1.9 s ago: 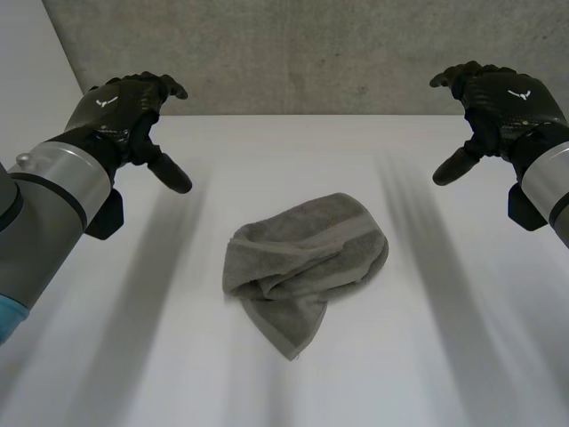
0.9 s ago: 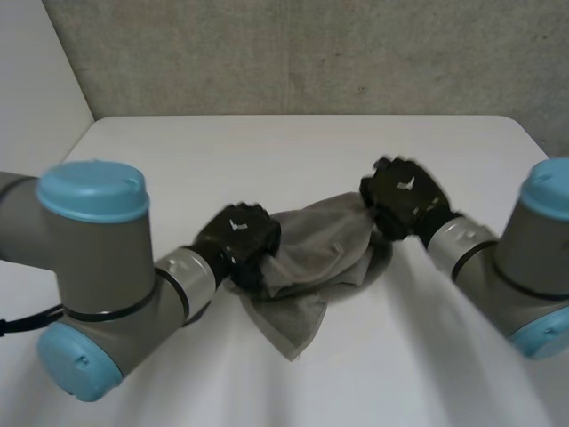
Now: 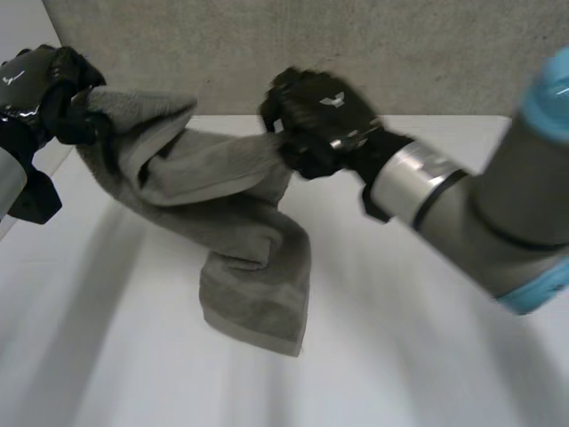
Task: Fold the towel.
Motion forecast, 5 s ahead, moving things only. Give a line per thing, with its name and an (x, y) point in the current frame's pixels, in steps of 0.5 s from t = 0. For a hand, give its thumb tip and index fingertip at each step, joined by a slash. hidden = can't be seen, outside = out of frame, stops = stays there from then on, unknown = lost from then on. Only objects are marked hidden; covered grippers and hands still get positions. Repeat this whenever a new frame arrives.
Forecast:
gray towel: (217, 206) (188, 271) (188, 271) (188, 271) (233, 250) (307, 215) (325, 265) (325, 264) (325, 264) (326, 263) (319, 267)
left hand: (100, 127)/(100, 92) (91, 207)/(73, 133) (183, 258)/(180, 182) (232, 279)/(233, 211) (238, 268)/(233, 216) (231, 247)/(218, 210) (229, 283)/(244, 253) (225, 280)/(237, 251) (220, 277)/(230, 250) (204, 266)/(212, 241) (188, 273)/(196, 252)
right hand: (284, 151)/(269, 129) (276, 250)/(231, 168) (305, 255)/(280, 182) (302, 257)/(288, 202) (328, 214)/(315, 176) (384, 142)/(370, 119) (436, 319)/(377, 252) (431, 315)/(391, 262) (426, 310)/(406, 272) (433, 309)/(416, 281) (430, 325)/(406, 285)

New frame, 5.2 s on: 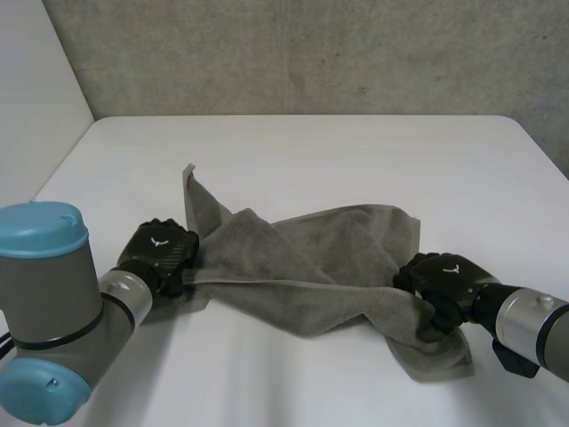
gray towel: (313, 270) (312, 270) (303, 232) (277, 89) (276, 162) (306, 237) (301, 241) (297, 240) (292, 229) (284, 221) (267, 107)
left hand: (186, 285)/(195, 265) (187, 285)/(194, 261) (166, 220)/(172, 197) (118, 47)/(127, 22) (145, 169)/(154, 139) (167, 272)/(176, 246) (155, 290)/(161, 259) (131, 275)/(140, 251) (119, 250)/(127, 227) (140, 185)/(146, 163) (125, 100)/(132, 69)
right hand: (422, 334)/(398, 286) (426, 337)/(400, 291) (422, 310)/(400, 283) outside (450, 177)/(433, 154) (451, 268)/(435, 247) (452, 276)/(439, 258) (451, 289)/(442, 274) (468, 253)/(455, 237) (436, 176)/(421, 161) (461, 93)/(448, 71)

